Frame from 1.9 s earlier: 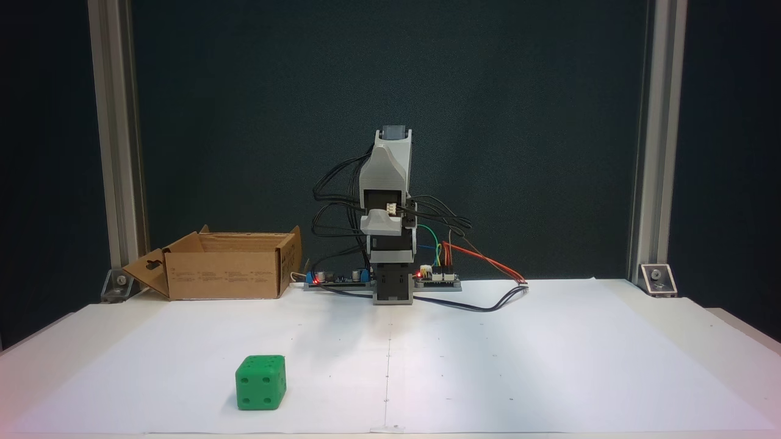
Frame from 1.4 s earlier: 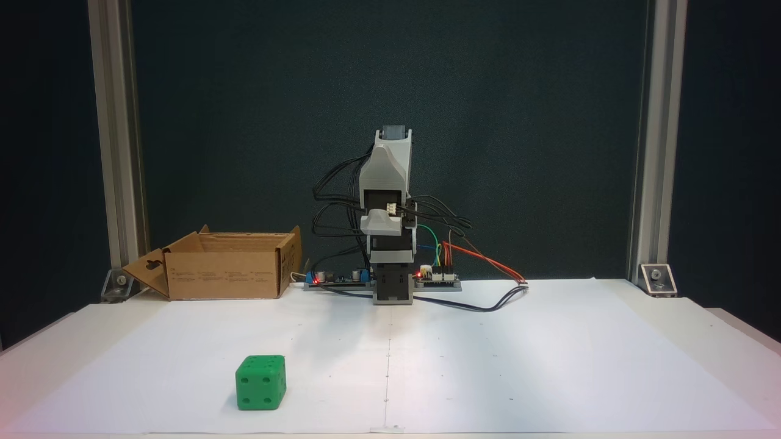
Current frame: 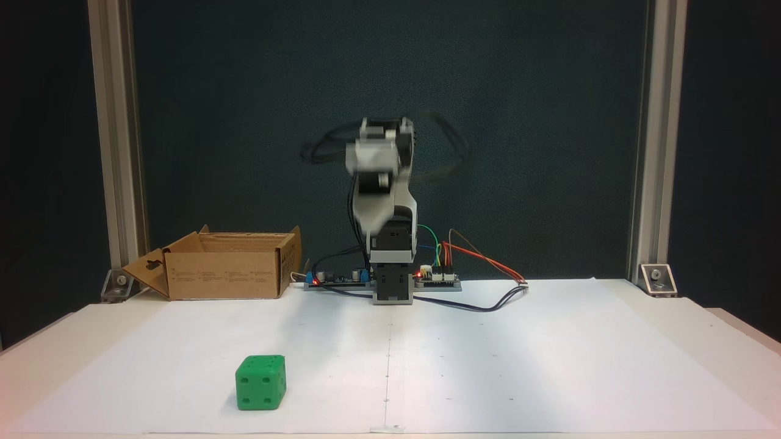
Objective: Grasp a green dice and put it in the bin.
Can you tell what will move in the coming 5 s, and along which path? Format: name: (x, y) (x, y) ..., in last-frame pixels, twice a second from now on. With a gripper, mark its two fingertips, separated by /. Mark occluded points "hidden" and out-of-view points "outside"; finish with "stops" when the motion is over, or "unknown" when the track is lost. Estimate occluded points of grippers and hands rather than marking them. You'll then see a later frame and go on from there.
gripper: (375, 111)/(374, 170) (334, 137)/(345, 181) (264, 183)/(292, 212) (256, 228)/(269, 249) (235, 267)/(251, 283) (209, 358)/(233, 353) (214, 367)/(237, 361) (220, 375)/(241, 369) (217, 385)/(238, 378) (208, 412)/(231, 402) (202, 430)/(225, 417)

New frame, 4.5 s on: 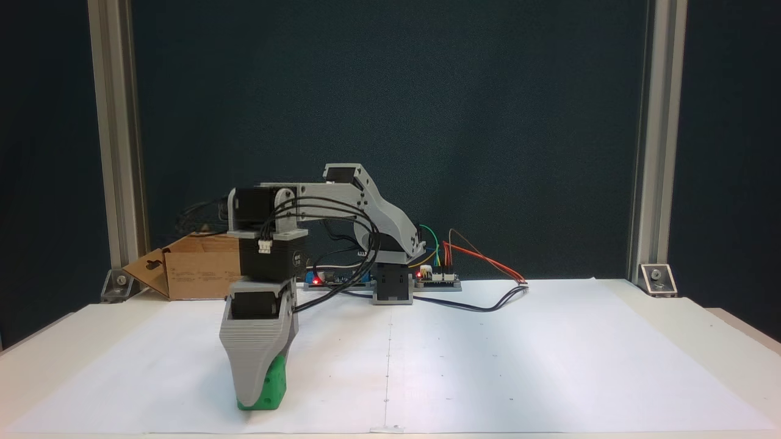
green dice: (261, 382) (261, 382) (262, 379) (289, 264) (270, 192) (244, 187) (232, 234) hidden hidden hidden hidden
gripper: (208, 412)/(231, 402) (202, 430)/(225, 417) (209, 435)/(221, 429) (237, 305)/(246, 309) (228, 167)/(240, 182) (183, 172)/(202, 183) (182, 230)/(200, 236) (168, 246)/(198, 256) (160, 144)/(192, 169) (206, 71)/(231, 120) (410, 83)/(405, 139)

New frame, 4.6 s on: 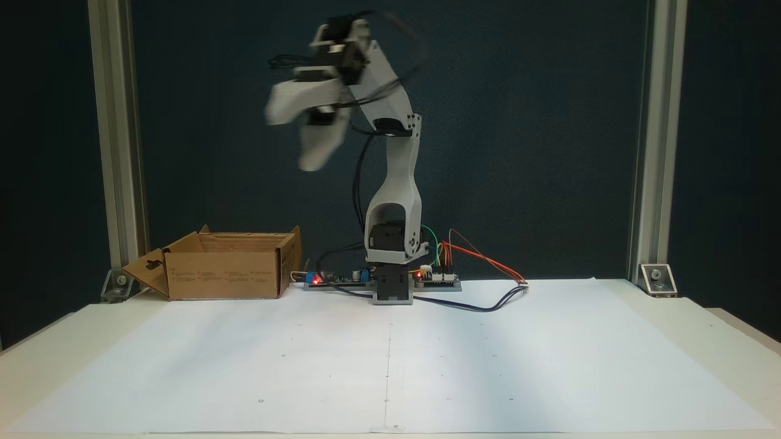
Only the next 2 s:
gripper: (250, 64)/(268, 117) (408, 108)/(403, 161) (396, 206)/(394, 253) (395, 201)/(393, 255) (393, 160)/(391, 213)

